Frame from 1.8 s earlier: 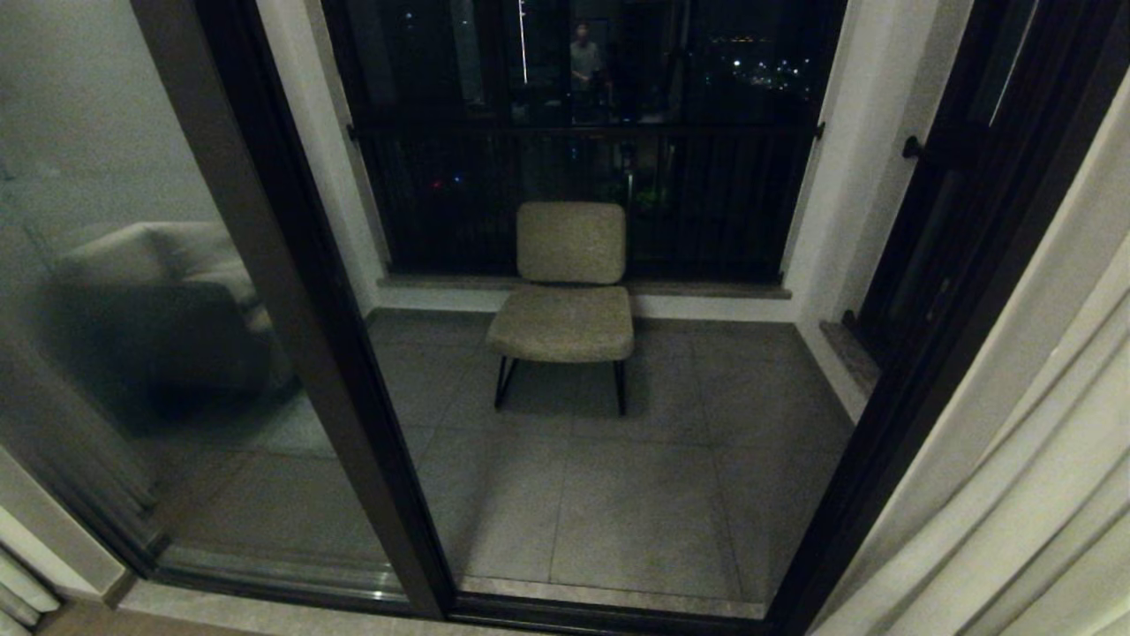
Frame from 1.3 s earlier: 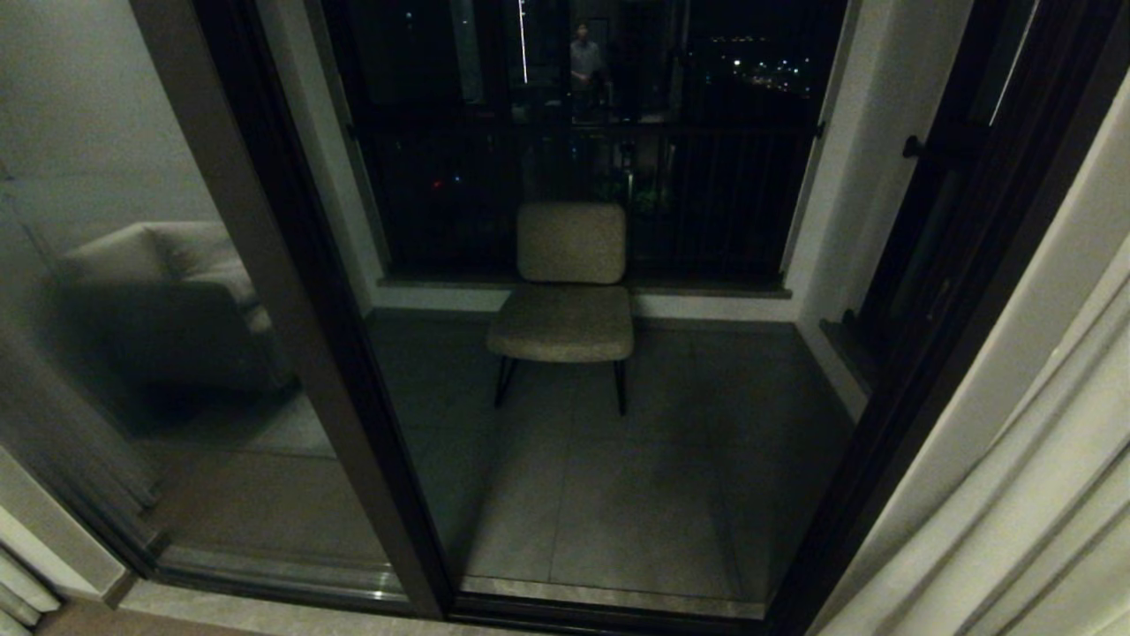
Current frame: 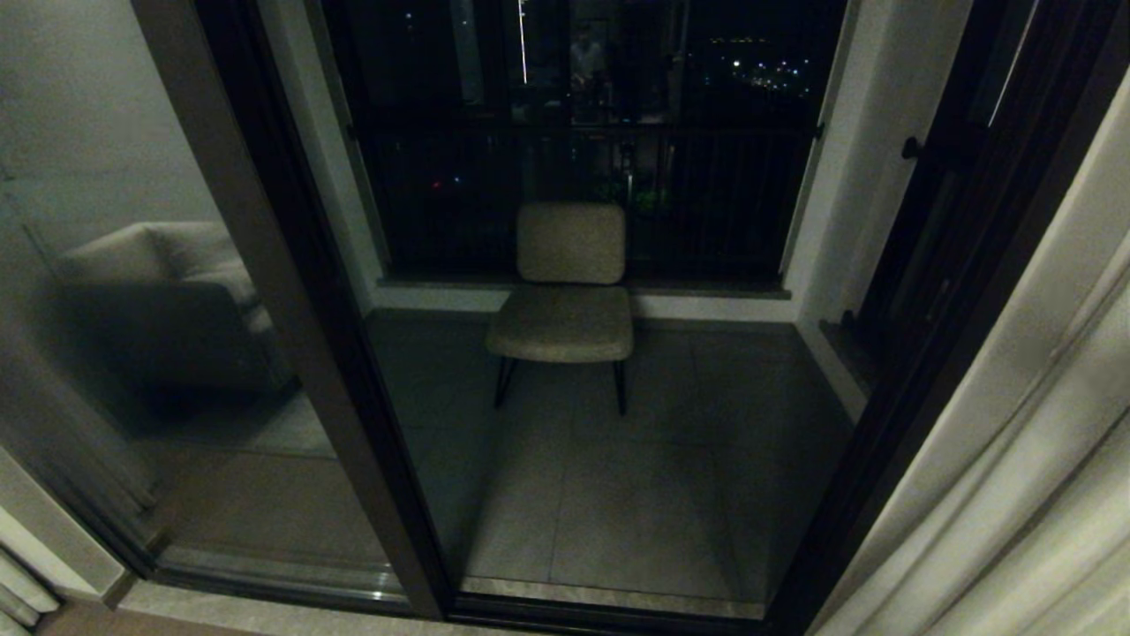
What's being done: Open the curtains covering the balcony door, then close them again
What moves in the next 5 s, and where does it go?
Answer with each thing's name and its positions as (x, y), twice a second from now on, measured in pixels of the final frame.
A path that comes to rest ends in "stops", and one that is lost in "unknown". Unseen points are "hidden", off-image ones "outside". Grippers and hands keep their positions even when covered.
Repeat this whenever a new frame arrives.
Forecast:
robot's right gripper: outside (1127, 522) outside outside outside outside outside outside outside stops

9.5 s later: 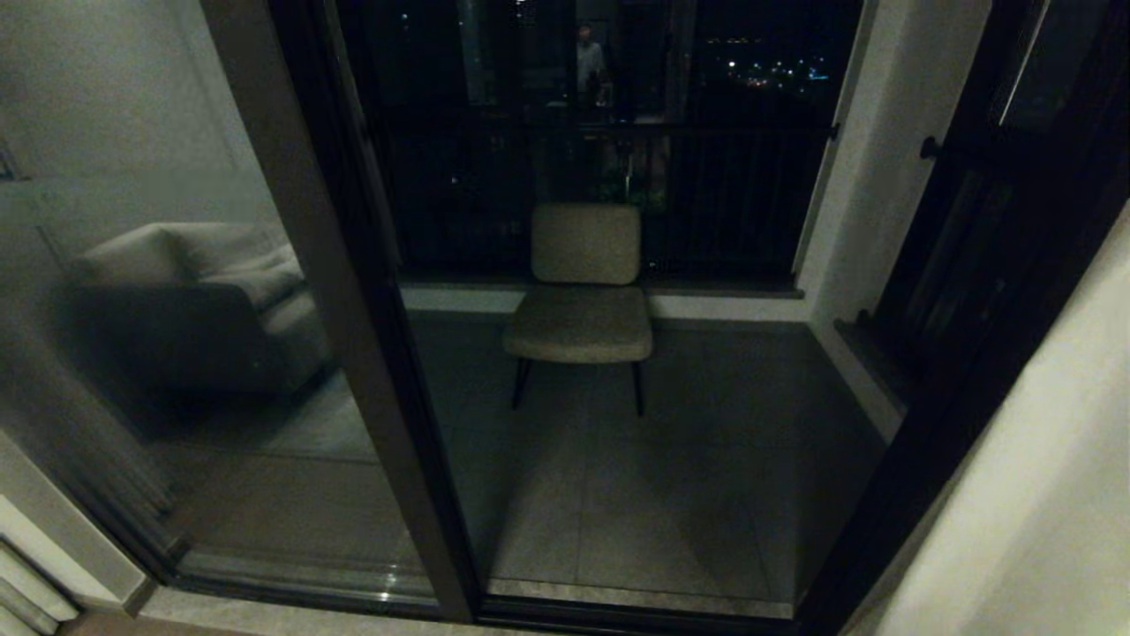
white sheer curtain: (1049, 470) (1049, 451) (1028, 412) (995, 391) (982, 372) (970, 358) (957, 348) (951, 341) (954, 335) (954, 333) (935, 344)
robot's right gripper: outside outside (1107, 51) (1052, 51) (1005, 52) (948, 51) (913, 55) (889, 50) (875, 58) stops

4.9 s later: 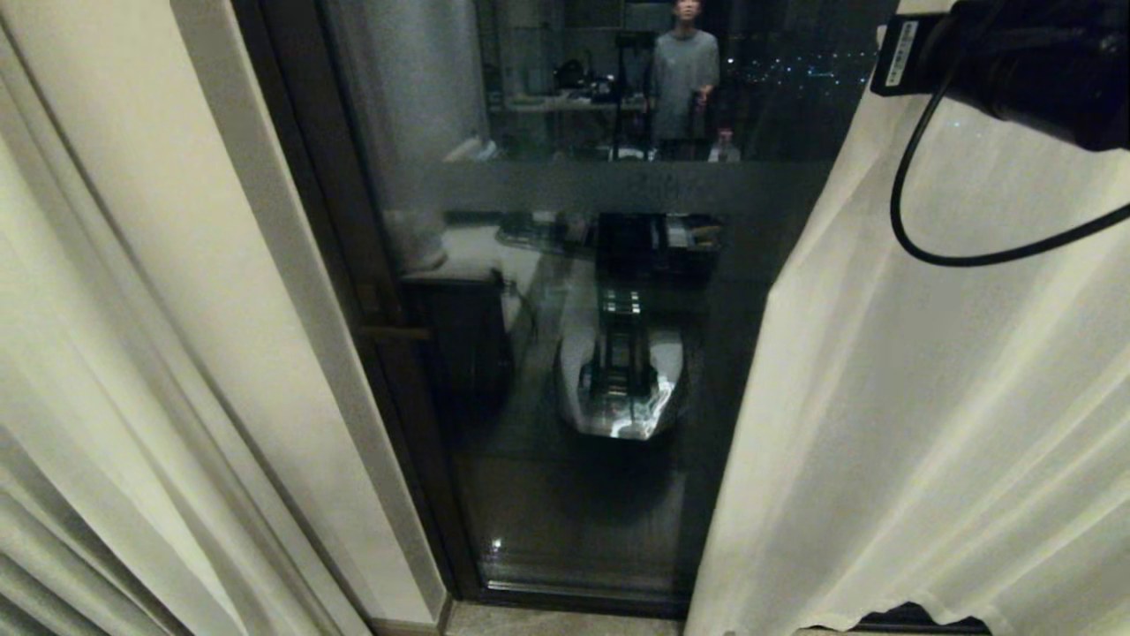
white sheer curtain: (938, 343) (919, 350) (925, 346) (944, 348) (969, 350) (999, 362) (1019, 382) (1018, 384) (1017, 387) (1002, 369) (994, 359)
robot's right gripper: (869, 59) (870, 57) (865, 63) (857, 76) (900, 86) (1037, 194) (1127, 291) outside outside outside outside

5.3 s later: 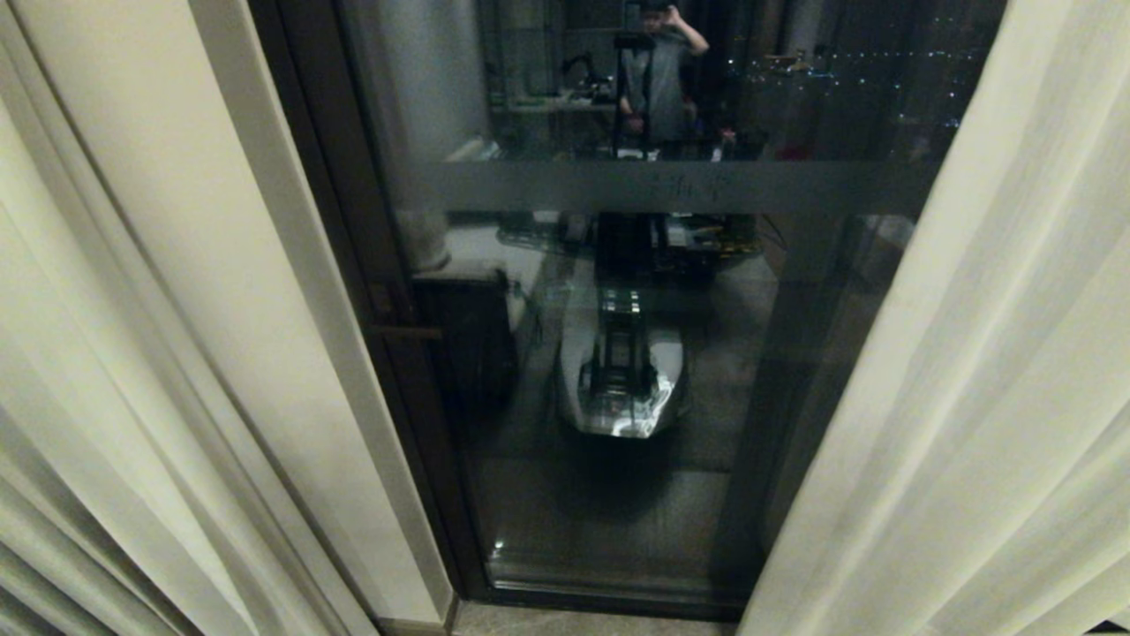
white sheer curtain: (992, 357) (999, 367) (1010, 388) (1026, 414) (1028, 421) (1023, 415) (1022, 412) (1025, 418) stops

